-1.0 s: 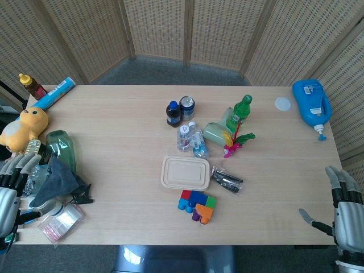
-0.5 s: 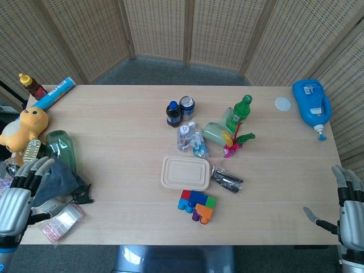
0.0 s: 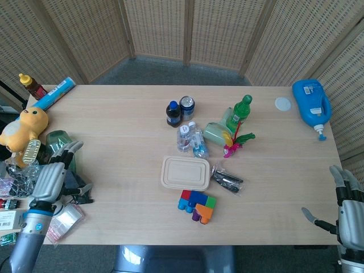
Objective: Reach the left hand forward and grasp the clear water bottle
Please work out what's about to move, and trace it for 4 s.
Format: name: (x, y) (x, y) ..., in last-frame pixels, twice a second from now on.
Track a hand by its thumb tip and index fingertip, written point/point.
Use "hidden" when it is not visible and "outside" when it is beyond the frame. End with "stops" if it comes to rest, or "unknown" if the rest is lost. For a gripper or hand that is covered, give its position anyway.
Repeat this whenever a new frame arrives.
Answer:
clear water bottle with white cap: (184, 139) (184, 139) (184, 139) (184, 139) (184, 139) (185, 139) (184, 142) (181, 136) (178, 127)
left robot hand: (91, 185)/(82, 143) (145, 165)/(139, 128) (155, 157)/(150, 123) (166, 156)/(163, 121) (177, 155)/(174, 121) (188, 154)/(183, 119) (190, 153)/(184, 127) (187, 144)/(182, 122) (185, 135)/(179, 113)
right robot hand: (303, 208)/(331, 167) (304, 208)/(334, 167) (302, 207)/(331, 166) (300, 207)/(327, 166) (297, 207)/(322, 166) stops

